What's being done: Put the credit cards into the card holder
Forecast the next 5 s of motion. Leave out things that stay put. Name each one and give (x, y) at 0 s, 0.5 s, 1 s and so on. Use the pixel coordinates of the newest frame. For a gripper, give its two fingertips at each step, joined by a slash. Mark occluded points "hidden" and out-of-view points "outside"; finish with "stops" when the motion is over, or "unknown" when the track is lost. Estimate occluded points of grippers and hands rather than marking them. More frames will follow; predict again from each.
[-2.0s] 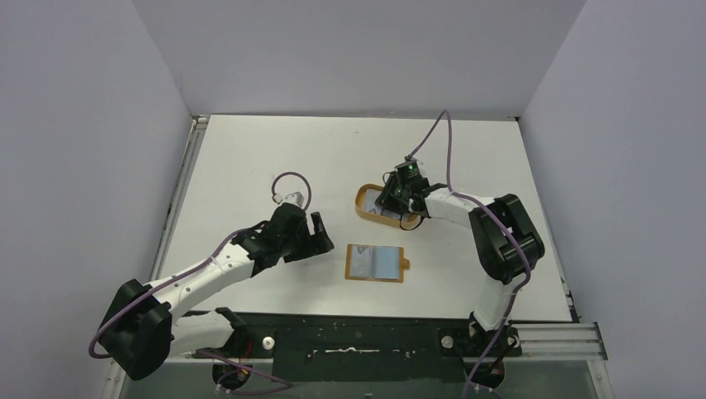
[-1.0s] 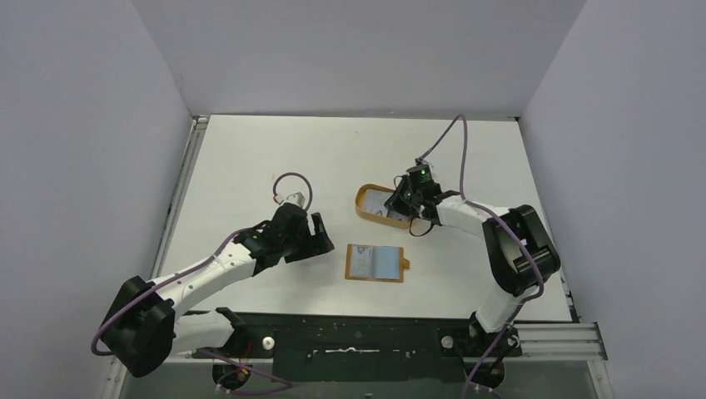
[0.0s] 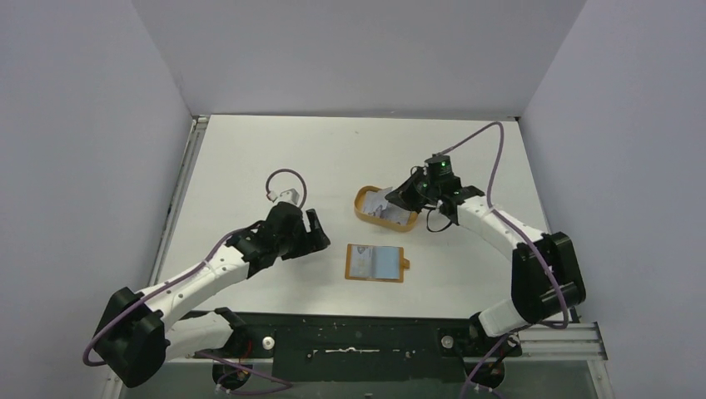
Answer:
silver credit card: (388, 204) (396, 205) (412, 225) (423, 250) (425, 261) (415, 262) (403, 265) (400, 266) (403, 271) (396, 271) (384, 269)
robot's left gripper: (307, 248)/(328, 242) (295, 235)/(321, 225) (346, 244)/(374, 248) (366, 246)/(389, 254) (362, 250)/(384, 260) (369, 253)/(377, 257) (369, 253)/(373, 255) (369, 253)/(370, 254) (369, 253)/(369, 253) (368, 253)/(370, 254) (355, 247)/(369, 253)
robot's right gripper: (388, 197)/(388, 197) (404, 202)/(404, 202) (427, 223)/(427, 223) (434, 255)/(434, 255) (432, 259)/(432, 259) (422, 260)/(422, 260) (404, 261)/(404, 261) (404, 263)/(404, 263) (405, 267)/(405, 267) (398, 266)/(398, 266) (387, 266)/(387, 266)

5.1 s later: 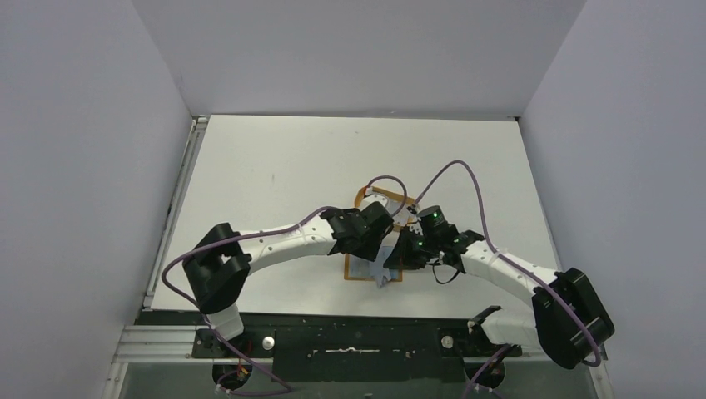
silver credit card: (382, 268) (368, 265) (367, 255) (367, 260) (369, 263) (367, 262) (365, 261) (366, 259) stops
orange card holder: (373, 263) (365, 262) (364, 262) (364, 262) (363, 261) (360, 260) stops
robot's left gripper: (353, 245)/(369, 251) (333, 249)/(352, 254) (320, 250)/(339, 249) (314, 260)/(325, 257) (319, 259)/(329, 256) (324, 258)/(333, 256) (329, 257)/(337, 254) stops
robot's right gripper: (385, 266)/(385, 266) (370, 261)/(370, 261) (369, 249)/(369, 249) (370, 254)/(370, 254) (373, 261)/(373, 261) (371, 260)/(371, 260) (367, 258)/(367, 258) (364, 256)/(364, 256) stops

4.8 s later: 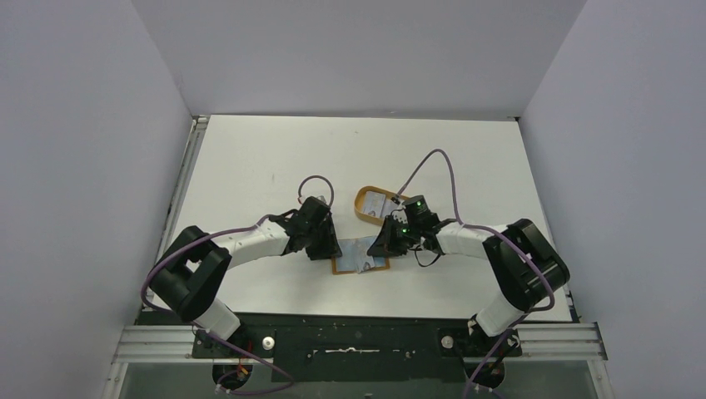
silver credit card: (366, 255) (364, 254) (361, 253) (356, 253) (355, 254) (355, 255) (355, 258) (357, 261) (355, 262) (351, 263) (349, 261)

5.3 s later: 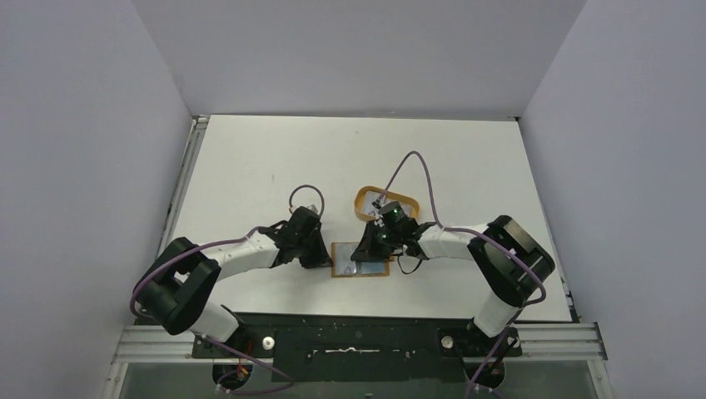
silver credit card: (347, 259) (349, 260) (342, 262) (344, 262) (355, 262) (363, 262) hidden (365, 263) (365, 263) hidden hidden
robot's left gripper: (333, 264)/(333, 264) (333, 264)/(333, 264) (317, 265)/(322, 264) (307, 271)/(314, 269) (330, 264)/(334, 263) (352, 265)/(353, 265) (344, 266)/(347, 265) (322, 265)/(333, 263) (304, 257)/(323, 252) (316, 259)/(337, 253) (331, 256)/(352, 253)
robot's right gripper: (352, 259)/(352, 259) (355, 257)/(368, 259) (374, 252)/(395, 250) (388, 261)/(393, 260) (399, 252)/(400, 251) (371, 253)/(372, 253) (347, 261)/(348, 261) (341, 253)/(359, 246) (384, 251)/(385, 251) (365, 264)/(366, 263) (361, 263)/(363, 262)

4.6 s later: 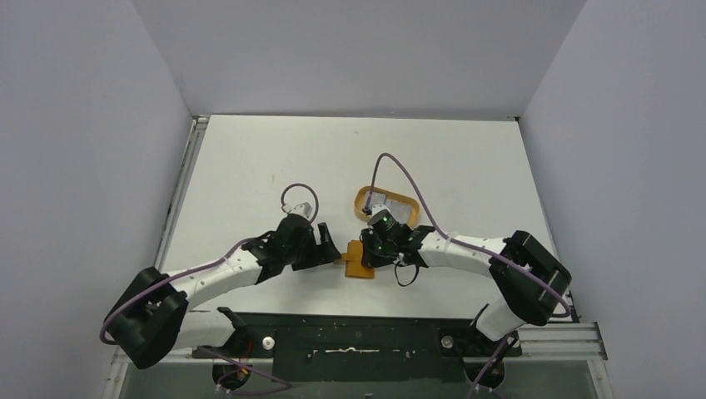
orange card holder: (360, 260) (360, 260) (360, 258) (361, 256) (362, 254) (365, 244) (369, 217) (372, 177) (366, 185) stops
robot's left gripper: (319, 261)/(340, 256) (334, 256)/(354, 254) (349, 254)/(349, 254) (349, 254)/(349, 254) (350, 253)/(350, 253) (350, 253)/(350, 253) (305, 238)/(330, 230) (281, 181)/(308, 171) (315, 176)/(332, 168) (336, 185)/(351, 177) (347, 183)/(354, 179)
robot's right gripper: (363, 263)/(364, 262) (361, 263)/(363, 262) (362, 261)/(368, 260) (370, 263)/(383, 265) (360, 259)/(368, 263) (362, 261)/(363, 262) (378, 221)/(380, 221) (387, 188)/(389, 186) (377, 192)/(378, 191) stops

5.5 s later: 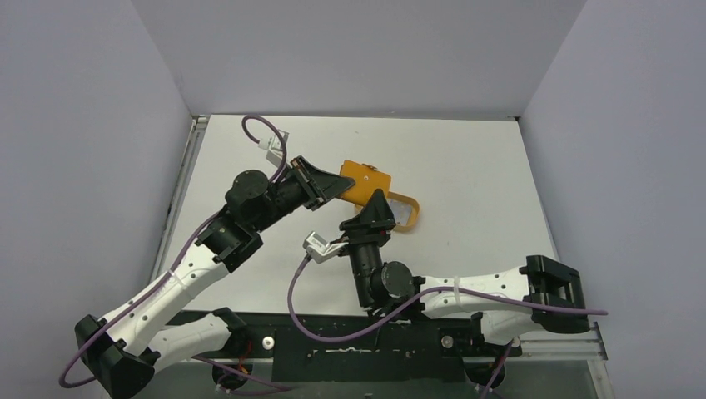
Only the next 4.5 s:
orange card holder: (364, 183) (318, 175) (338, 203) (354, 226) stops
robot's left gripper: (351, 179)/(352, 179) (306, 169)/(307, 169) (331, 207)/(332, 207) (346, 216)/(346, 216) stops
robot's right gripper: (367, 204)/(377, 190) (377, 196)/(407, 172) (377, 201)/(390, 186) (364, 222)/(372, 213) (370, 217)/(376, 211) (371, 211)/(374, 208) (382, 209)/(382, 209) (372, 214)/(372, 214) (371, 210)/(377, 205) (370, 213)/(378, 207)

